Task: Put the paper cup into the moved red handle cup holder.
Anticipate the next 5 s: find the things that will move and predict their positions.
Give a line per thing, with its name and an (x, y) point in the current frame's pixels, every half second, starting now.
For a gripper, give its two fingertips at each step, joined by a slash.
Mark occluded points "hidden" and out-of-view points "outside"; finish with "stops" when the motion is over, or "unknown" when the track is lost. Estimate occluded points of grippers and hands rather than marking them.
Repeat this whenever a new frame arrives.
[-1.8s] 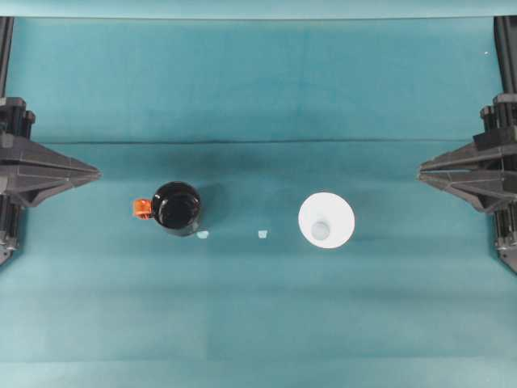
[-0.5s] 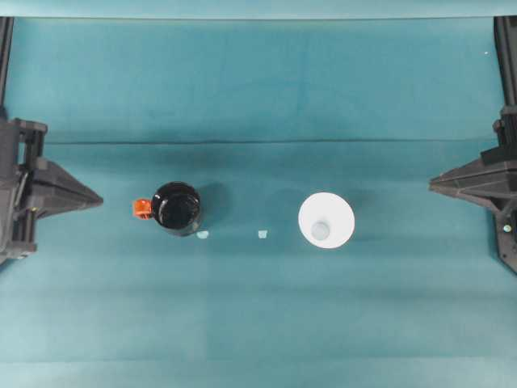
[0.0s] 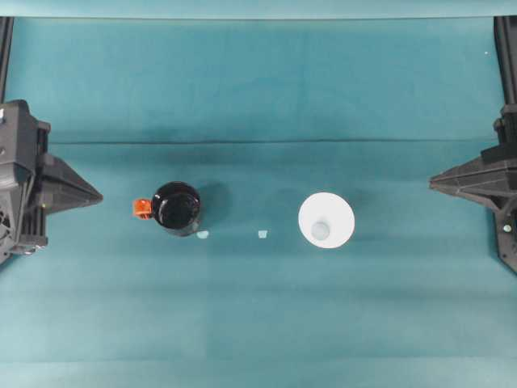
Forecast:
black cup holder with red handle: (173, 209) (173, 209) (173, 209) (173, 209) (173, 209) (174, 208) (177, 204) (180, 199) (186, 183) (218, 184) (252, 197)
robot's left gripper: (106, 194)/(105, 202) (106, 173)/(108, 226) (127, 183)/(130, 233) (142, 186)/(147, 234) (160, 184)/(160, 233) (159, 185)/(160, 232) (159, 202)/(159, 216) (163, 197)/(162, 211) (162, 174)/(162, 190) (200, 176)/(200, 191) (238, 188)/(238, 204)

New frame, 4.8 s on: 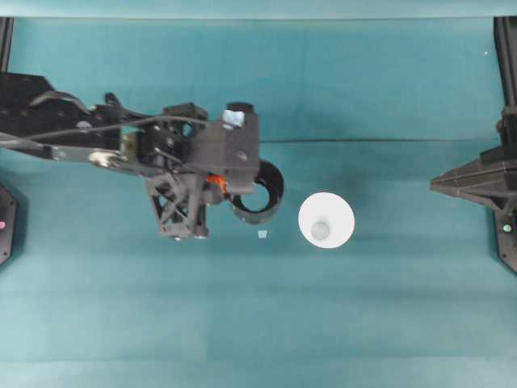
black cup holder with red handle: (252, 191) (253, 206) (255, 219) (256, 223) stops
robot's left gripper: (232, 184)/(232, 199) (239, 203)/(238, 218) (236, 214)/(235, 228) (241, 218)/(240, 232) (237, 220)/(236, 233) (241, 219)/(240, 233) (242, 203)/(239, 251) (235, 190)/(231, 242) (175, 178)/(169, 236) (164, 177)/(157, 235) (164, 177)/(157, 235)
robot's right gripper: (434, 182)/(434, 182) (437, 183)/(437, 183) (437, 183)/(437, 183) (437, 183)/(437, 183) (437, 183)/(437, 183) (437, 183)/(437, 183) (437, 183)/(437, 183) (437, 183)/(437, 183) (437, 184)/(437, 184) (438, 170)/(438, 167) (426, 186)/(436, 131)

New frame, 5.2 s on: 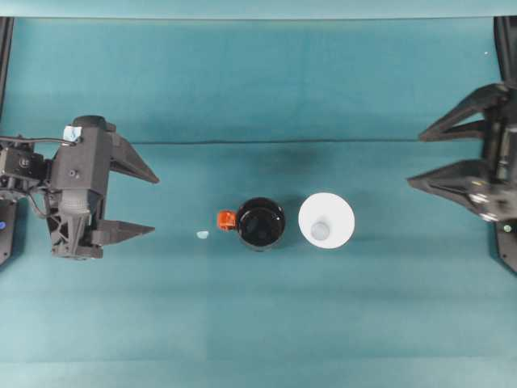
white paper cup: (326, 220) (326, 220) (326, 220) (326, 220) (326, 220) (327, 219) (325, 203) (312, 192) (276, 196) (261, 208) (260, 217)
robot's right gripper: (408, 184)/(421, 134) (357, 188)/(380, 142) (324, 214)/(347, 171) (325, 224)/(347, 184) (332, 210)/(337, 202) (331, 209)/(331, 209) (330, 182)/(330, 182) (314, 170)/(314, 170) (277, 174)/(277, 174) (264, 192)/(264, 192) (264, 199)/(264, 199)

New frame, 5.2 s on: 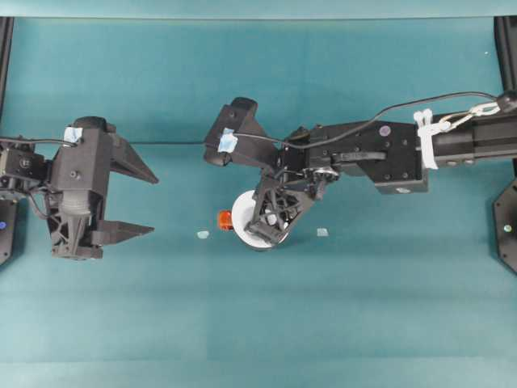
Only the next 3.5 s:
robot's right gripper: (264, 200)/(264, 200) (264, 201)/(264, 201) (259, 217)/(269, 197) (249, 233)/(268, 191) (249, 220)/(267, 176) (270, 210)/(285, 162) (291, 216)/(299, 164) (325, 214)/(330, 160)

